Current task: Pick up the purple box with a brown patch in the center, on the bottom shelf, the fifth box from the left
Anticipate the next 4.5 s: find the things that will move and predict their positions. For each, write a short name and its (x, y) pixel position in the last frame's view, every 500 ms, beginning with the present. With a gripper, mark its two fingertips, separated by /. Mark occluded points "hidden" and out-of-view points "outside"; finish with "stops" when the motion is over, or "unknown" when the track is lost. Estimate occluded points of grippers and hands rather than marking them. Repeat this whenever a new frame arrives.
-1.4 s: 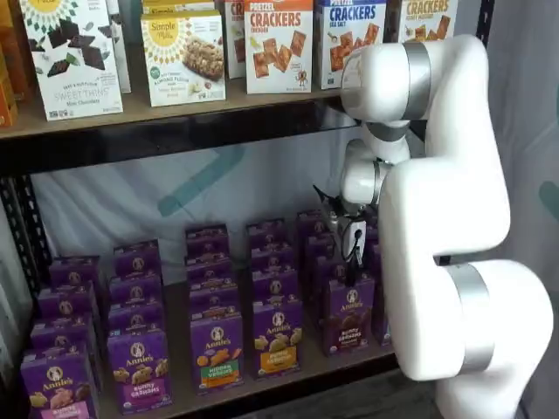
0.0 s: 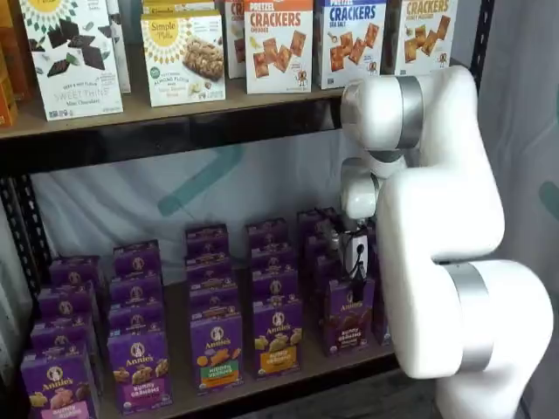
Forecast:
white gripper with black fingers: (357, 301)/(349, 286) (356, 303)/(349, 288) (355, 305)/(348, 291) (355, 302)/(351, 294) (355, 302)/(351, 294) (358, 303)/(353, 295) (361, 304)/(356, 296) (364, 304)/(359, 296) stops

